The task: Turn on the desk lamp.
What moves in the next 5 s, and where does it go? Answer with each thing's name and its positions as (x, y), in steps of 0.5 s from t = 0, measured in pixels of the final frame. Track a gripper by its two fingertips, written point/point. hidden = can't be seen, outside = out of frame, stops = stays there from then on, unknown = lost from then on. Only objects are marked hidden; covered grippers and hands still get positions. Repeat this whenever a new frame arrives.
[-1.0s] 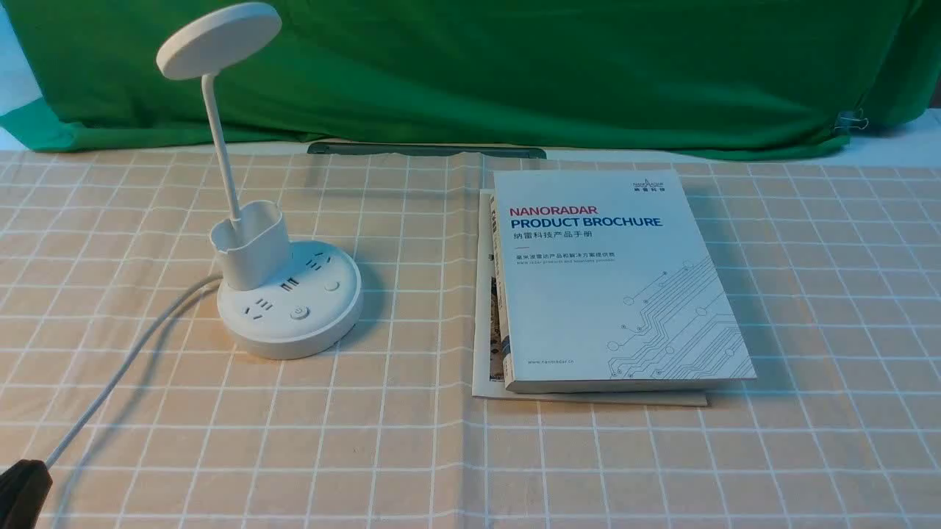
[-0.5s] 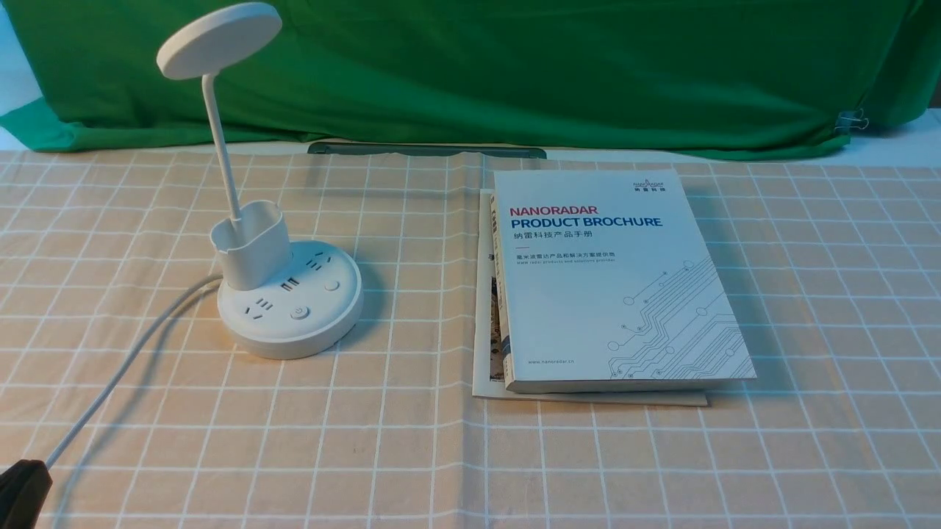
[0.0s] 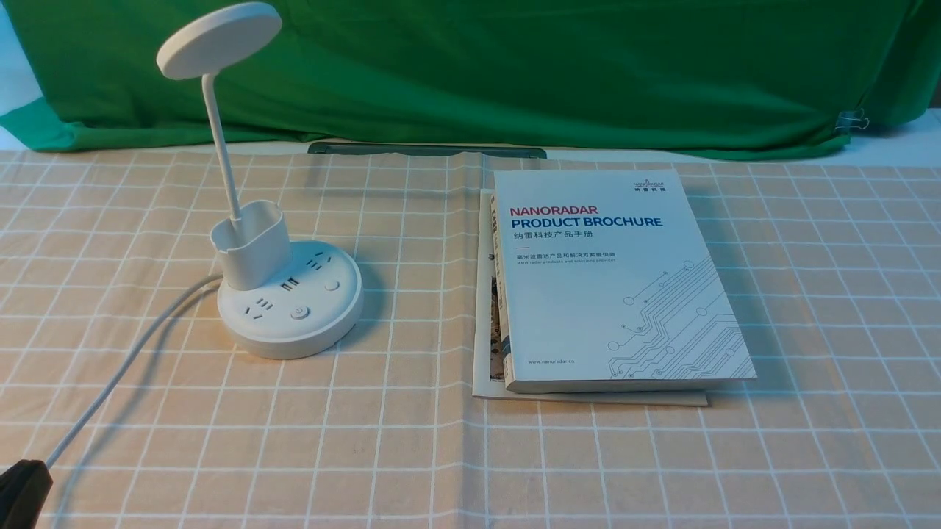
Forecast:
robot's left gripper: (40, 460)/(40, 460) outside outside (104, 264)/(105, 264) (358, 377)/(358, 377) (347, 272)/(347, 272) (341, 249)/(341, 249) (340, 258)/(340, 258) (341, 265)/(341, 265) (365, 279)/(365, 279) (249, 235)/(249, 235)

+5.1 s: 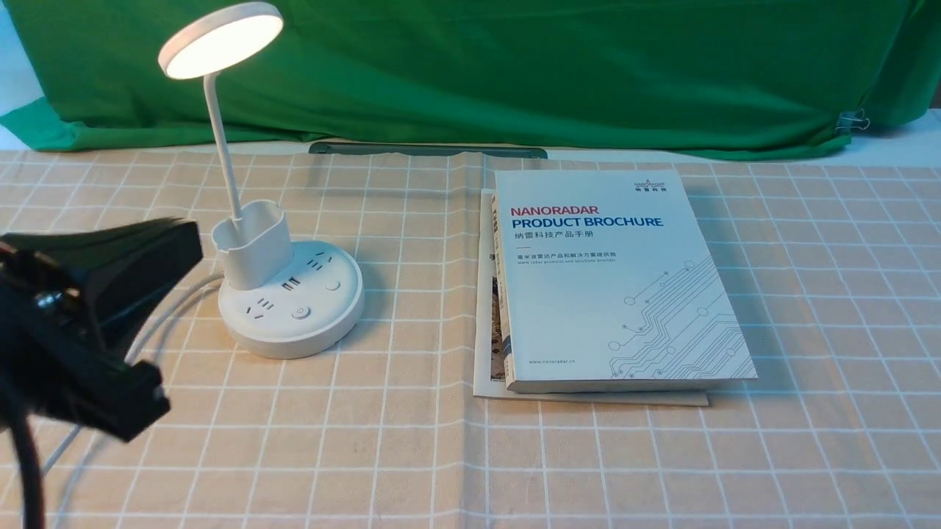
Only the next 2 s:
robot's left gripper: (202, 229)/(203, 230) (174, 357)/(174, 357) (19, 403)/(20, 403) (42, 459)/(42, 459) (42, 459)/(42, 459)

